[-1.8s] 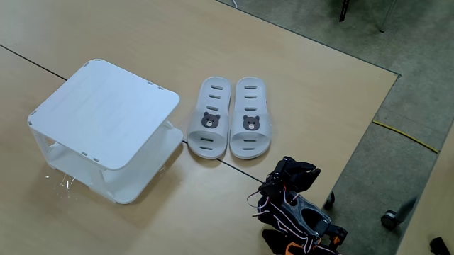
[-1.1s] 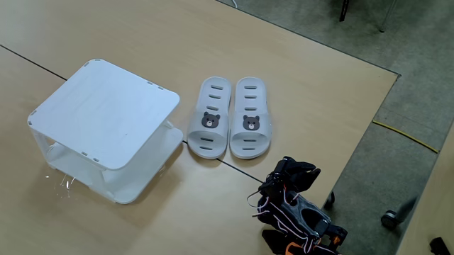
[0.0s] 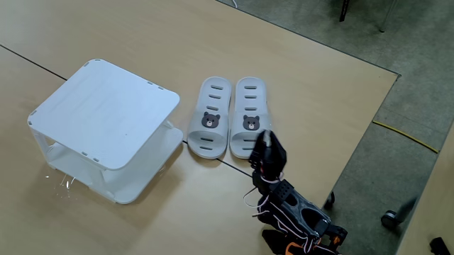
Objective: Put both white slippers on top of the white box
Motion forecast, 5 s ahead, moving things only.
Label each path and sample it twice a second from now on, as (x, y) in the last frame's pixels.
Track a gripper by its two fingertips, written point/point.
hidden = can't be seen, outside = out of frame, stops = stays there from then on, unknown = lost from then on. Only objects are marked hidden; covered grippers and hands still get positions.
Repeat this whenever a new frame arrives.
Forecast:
white slipper with bear: (210, 118) (210, 118) (210, 118) (210, 118) (210, 118) (210, 118) (209, 116) (204, 103) (202, 99) (201, 89) (201, 59)
black robot gripper: (265, 130)/(271, 131) (231, 139)/(234, 141) (204, 146)/(204, 149) (206, 144)/(206, 148) (209, 136)/(210, 142) (204, 126)/(211, 141) (205, 113)/(209, 131) (206, 94)/(206, 116) (201, 91)/(203, 108) (202, 82)/(203, 94) (206, 53)/(205, 63)

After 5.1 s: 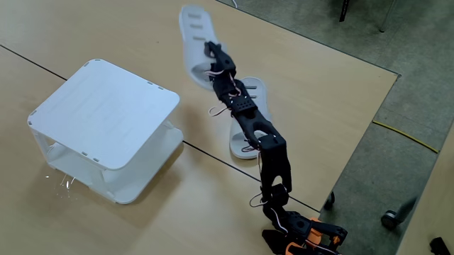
white slipper with bear: (201, 48) (157, 43) (99, 111) (92, 118) (86, 125) (88, 126) stops
black robot gripper: (207, 43)/(206, 52) (173, 43)/(172, 54) (115, 102)/(115, 111) (106, 103)/(109, 117) (96, 105)/(103, 123) (107, 105)/(113, 126) (133, 107)/(131, 125) (223, 94)/(219, 110) (228, 122)/(227, 127) (235, 128)/(234, 134) (241, 134)/(241, 140)

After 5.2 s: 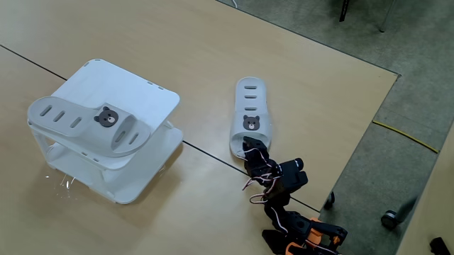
white slipper with bear: (250, 118) (250, 118) (250, 118) (251, 105) (253, 87) (231, 72) (181, 63) (148, 70) (127, 78) (122, 84) (126, 86)
black robot gripper: (244, 137)/(243, 143) (252, 124)/(251, 140) (248, 116)/(250, 130) (249, 98)/(250, 109) (251, 76)/(251, 87) (232, 59)/(232, 68) (186, 50)/(187, 61) (155, 59)/(156, 69) (132, 67)/(135, 77) (127, 73)/(130, 85) (129, 81)/(135, 98)

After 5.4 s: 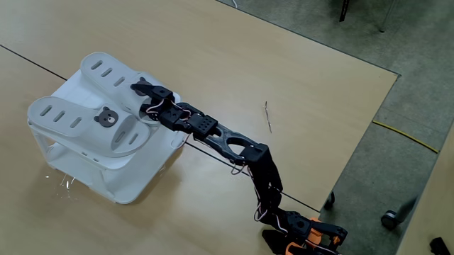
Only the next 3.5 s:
black robot gripper: (131, 86)/(139, 108) (163, 90)/(162, 105) (206, 98)/(206, 101) (284, 119)/(290, 120) (315, 149)/(321, 151) (318, 164)/(323, 166) stops

